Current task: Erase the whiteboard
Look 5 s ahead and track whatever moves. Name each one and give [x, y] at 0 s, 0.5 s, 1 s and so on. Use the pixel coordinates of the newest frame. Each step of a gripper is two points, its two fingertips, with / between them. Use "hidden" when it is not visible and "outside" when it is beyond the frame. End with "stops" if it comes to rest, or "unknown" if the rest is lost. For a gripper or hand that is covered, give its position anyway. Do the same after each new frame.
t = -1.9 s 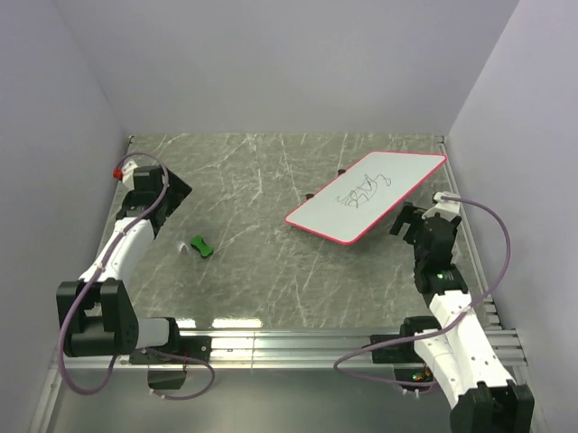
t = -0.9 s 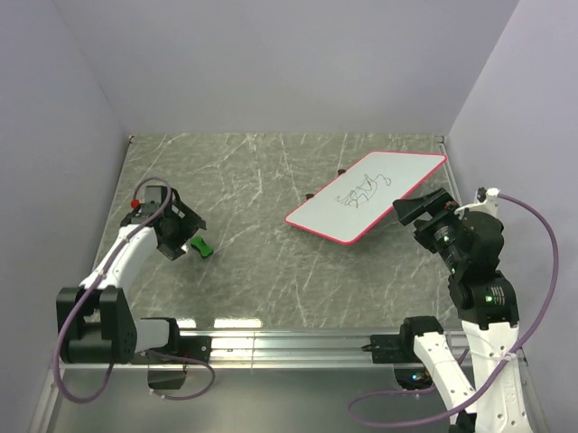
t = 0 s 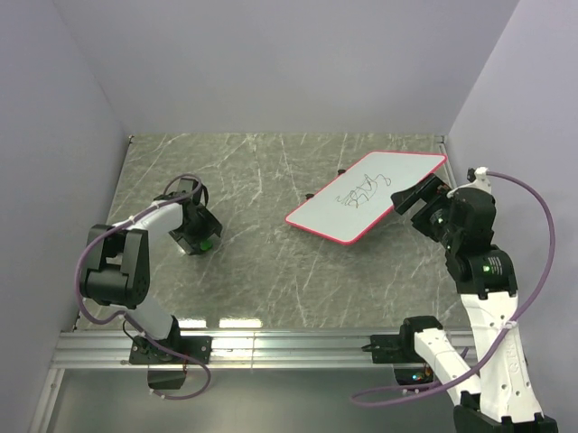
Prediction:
green eraser: [202, 243] [202, 242] [203, 240] [204, 239] [227, 214] [290, 181] [343, 189] [327, 203] [336, 196] [345, 188] [328, 189]
red-framed whiteboard: [365, 195] [365, 195] [365, 195] [365, 193] [358, 181] [355, 180] [353, 186] stops
robot's left gripper: [199, 252]/[217, 236] [197, 242]/[206, 235] [201, 239]/[205, 237] [201, 239]/[205, 236] [221, 213]/[225, 211] [289, 172]/[291, 172] [347, 184]/[348, 184] [329, 201]/[330, 201] [325, 198]/[326, 198] [355, 187]/[356, 187] [316, 192]/[317, 192]
robot's right gripper: [394, 194]/[417, 212] [390, 193]/[414, 210] [382, 186]/[406, 203] [372, 200]/[386, 212] [372, 184]/[372, 184] [372, 183]/[372, 183] [370, 192]/[370, 192] [370, 195]/[370, 195] stops

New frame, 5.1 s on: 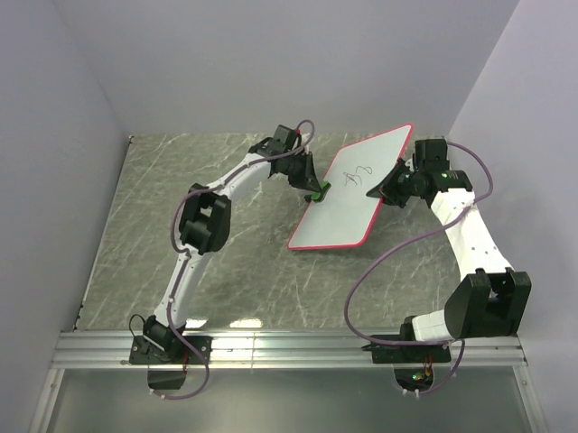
green eraser: [321, 190] [367, 188] [333, 190] [330, 195] [360, 199] [326, 183] [247, 166] [212, 205] [208, 221] stops
red-framed whiteboard: [351, 190] [349, 197] [344, 210] [344, 210] [345, 209] [349, 208] [364, 205] [389, 182] [406, 185] stops
robot's left gripper: [321, 191]/[322, 191] [366, 185]/[366, 185] [330, 191]/[331, 191] [329, 195]/[330, 195] [360, 199]/[360, 199] [323, 188]/[324, 187] [244, 160]/[244, 160] [207, 210]/[207, 210] [193, 225]/[208, 219] stops
robot's right gripper: [369, 196]/[369, 196] [369, 203]/[369, 203] [368, 215]/[369, 215] [367, 214]/[368, 214] [368, 213]/[368, 214] [367, 213]/[368, 214] [375, 206]/[376, 206] [407, 181]/[407, 181] [424, 184]/[424, 184] [422, 180]/[422, 180] [417, 187]/[417, 187]

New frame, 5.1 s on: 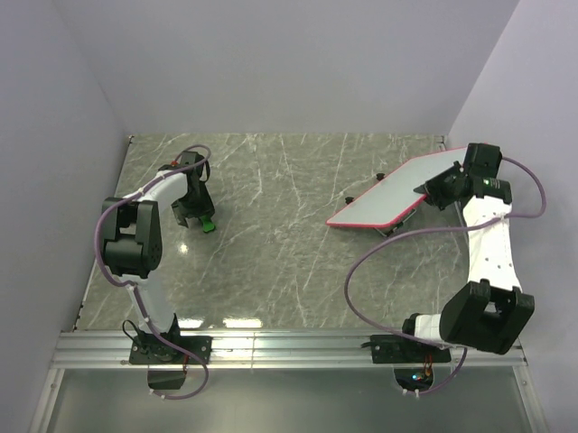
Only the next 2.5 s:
green eraser: [207, 224] [208, 224] [223, 206] [257, 176] [321, 181] [327, 182]
red-framed whiteboard: [405, 188] [401, 201] stops
robot's left gripper: [188, 225]/[207, 219] [190, 227]/[209, 221] [184, 234]/[212, 225] [232, 169]/[262, 160] [292, 182]/[321, 179] [297, 181]/[325, 179]
robot's right gripper: [416, 190]/[417, 192] [410, 198]/[421, 219] [433, 193]/[448, 223] [423, 169]/[439, 197] [424, 168]/[445, 195] [421, 180]/[447, 206]

